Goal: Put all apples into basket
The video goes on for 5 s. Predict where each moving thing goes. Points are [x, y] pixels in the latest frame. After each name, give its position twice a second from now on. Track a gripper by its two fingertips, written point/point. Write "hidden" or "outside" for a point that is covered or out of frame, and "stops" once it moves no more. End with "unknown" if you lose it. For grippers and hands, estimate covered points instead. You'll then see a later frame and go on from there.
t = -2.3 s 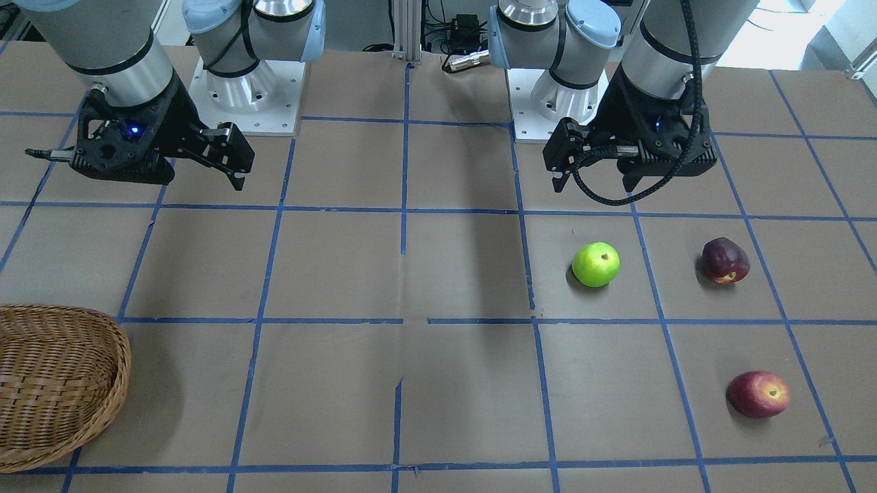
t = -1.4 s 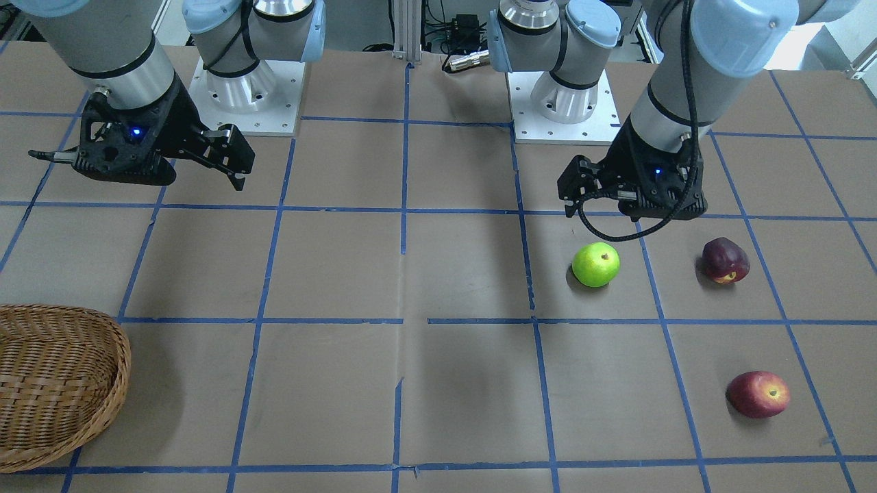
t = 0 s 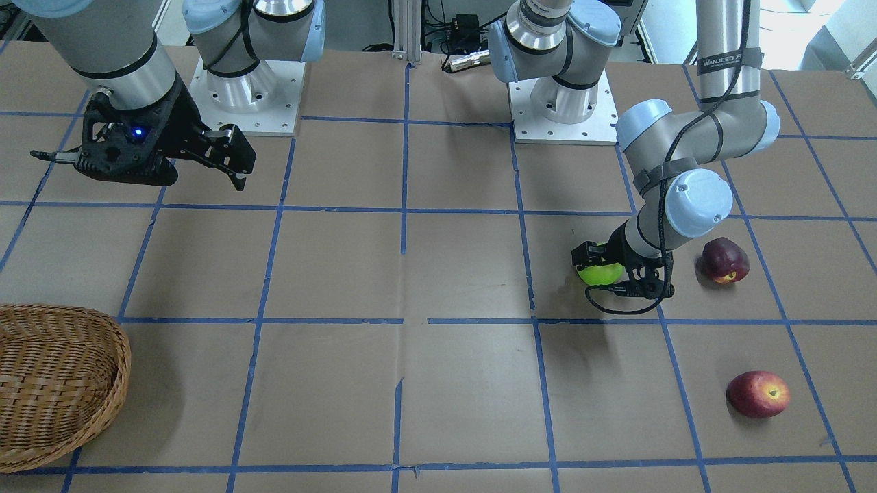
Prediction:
green apple: [599, 266] [579, 269] [552, 275] [458, 298] [405, 311] stops
robot's left gripper: [623, 267]/[579, 266] [620, 270]/[580, 269] [574, 274]/[532, 280] [465, 292]/[420, 301] [428, 307]/[384, 313] [437, 302]/[387, 308] [521, 280]/[466, 279] [647, 257]/[589, 253] [726, 256]/[674, 245] [761, 258]/[713, 247] [746, 271]/[701, 260]
robot's right gripper: [241, 186]/[175, 181] [241, 186]/[175, 181] [241, 187]/[175, 181] [241, 187]/[175, 182] [242, 189]/[177, 184] [249, 204]/[185, 199] [281, 241]/[220, 234] [361, 279]/[304, 269] [404, 302]/[351, 290] [432, 323]/[382, 307] [430, 323]/[382, 308]

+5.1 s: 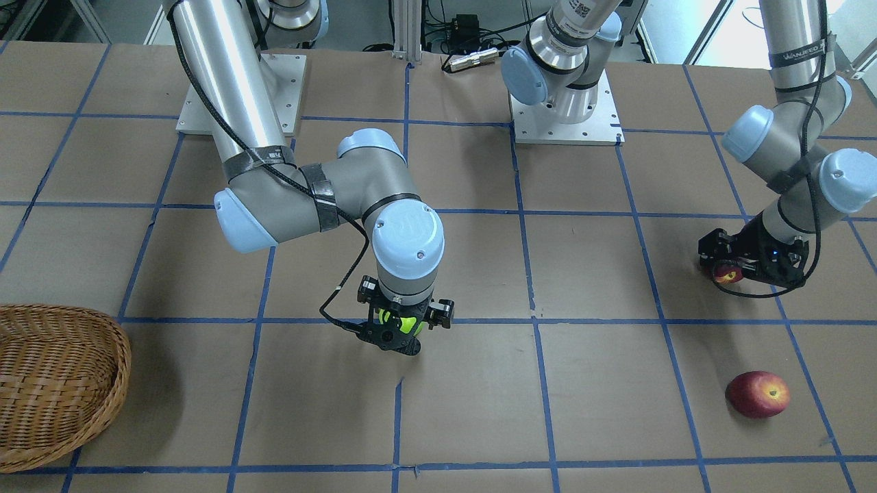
dark purple apple: [725, 260] [712, 255] [699, 250] [664, 252] [571, 271] [478, 291] [410, 305] stops
robot's left gripper: [746, 272]/[701, 262] [738, 277]/[697, 267] [713, 266]/[674, 256] [651, 255]/[609, 253] [530, 278]/[488, 280] [438, 305]/[398, 307] [434, 309]/[387, 312] [486, 298]/[433, 301] [593, 293]/[534, 291] [712, 331]/[653, 322] [785, 377]/[727, 366]
robot's right gripper: [430, 323]/[382, 308] [428, 323]/[381, 309] [424, 321]/[381, 309] [344, 311]/[295, 297] [140, 311]/[79, 301] [16, 334]/outside outside outside outside [25, 326]/outside [169, 304]/[103, 299]

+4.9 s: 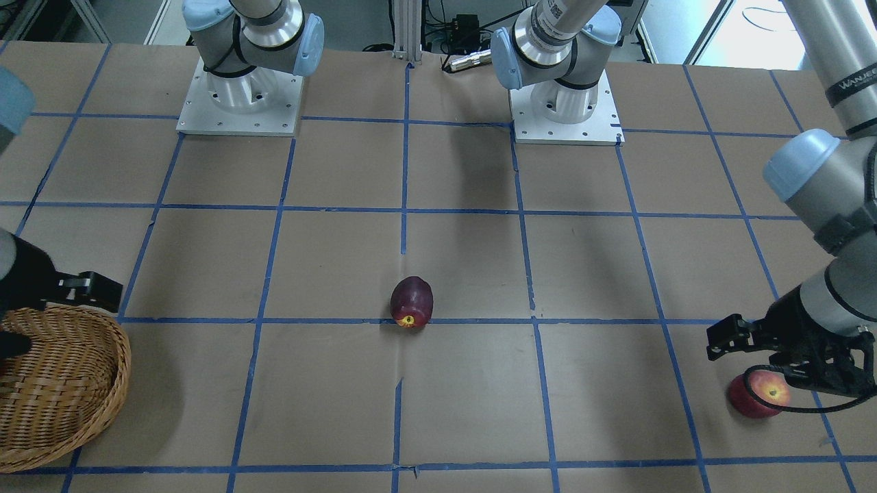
dark purple apple: [411, 301] [411, 301] [411, 301] [411, 301] [411, 301] [387, 298] [359, 294] [294, 303] [182, 329] [70, 355] [9, 370]
red apple: [758, 394] [758, 394] [758, 394] [758, 394] [758, 394] [700, 375] [636, 353] [570, 338] [502, 332] [434, 325] [396, 322]
robot's left gripper: [776, 371]/[718, 360] [805, 393]/[749, 382] [794, 399]/[740, 388] [788, 398]/[736, 386] [778, 396]/[737, 387] [746, 377]/[705, 369] [673, 346]/[633, 344] [567, 338]/[526, 340] [448, 306]/[406, 305] [425, 297]/[385, 294] [436, 300]/[384, 296]
robot's right gripper: [139, 305]/[72, 302] [311, 294]/[252, 286] [410, 301]/[357, 292] [439, 304]/[389, 294] [437, 311]/[389, 301] [435, 315]/[390, 304] [418, 312]/[378, 302] [285, 313]/[240, 298] [101, 344]/[47, 337] [41, 375]/outside [22, 379]/outside

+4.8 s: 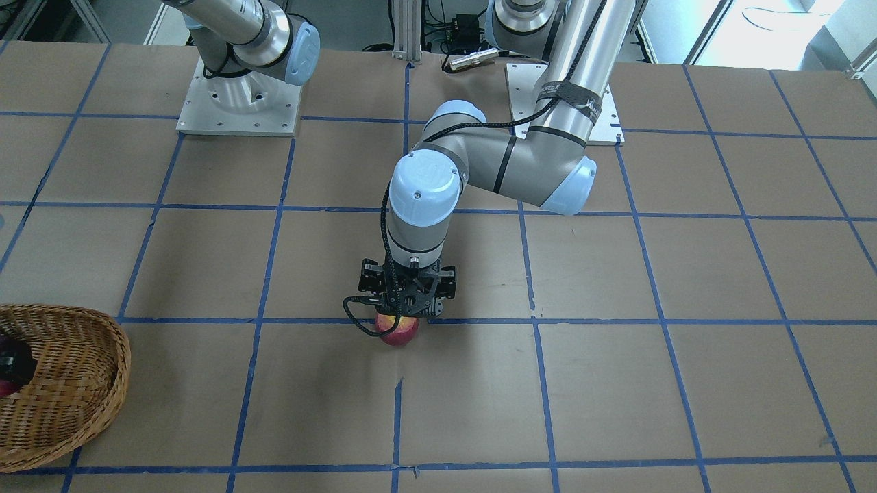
dark purple apple: [7, 370] [11, 370] [15, 368] [18, 362] [21, 357] stops
red apple: [396, 322] [396, 322] [396, 322] [396, 322] [396, 322] [396, 322] [396, 322] [396, 322] [385, 330] [308, 336] [191, 343]
robot's left gripper: [429, 302]/[380, 298] [455, 284]/[401, 281] [529, 223]/[470, 221] [593, 169]/[530, 169] [612, 146]/[548, 146] [616, 143]/[552, 142] [628, 171]/[560, 166] [638, 190]/[568, 186] [633, 202]/[564, 198] [628, 189]/[563, 189] [626, 182]/[562, 183]
robot's right gripper: [25, 379]/outside [25, 377]/outside [46, 347]/outside [192, 330]/[127, 324] [322, 321]/[267, 307] [398, 329]/[348, 313] [419, 327]/[371, 311] [421, 328]/[375, 313] [415, 338]/[376, 326] [350, 343]/[307, 328] [197, 345]/[147, 333]

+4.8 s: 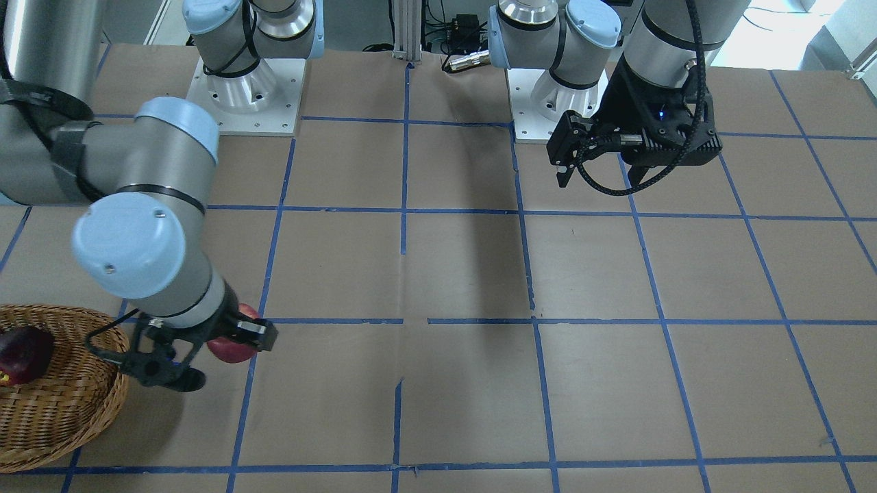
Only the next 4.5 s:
red apple: [234, 336] [135, 353] [45, 370] [56, 374] stops
robot's right gripper: [265, 343]/[218, 329] [125, 348]/[71, 342] [77, 375]/[21, 371] [87, 378]/[34, 377] [89, 365]/[25, 364] [97, 326]/[28, 324] [201, 260]/[134, 250] [256, 198]/[188, 188] [236, 188]/[168, 177] [237, 171]/[170, 161]

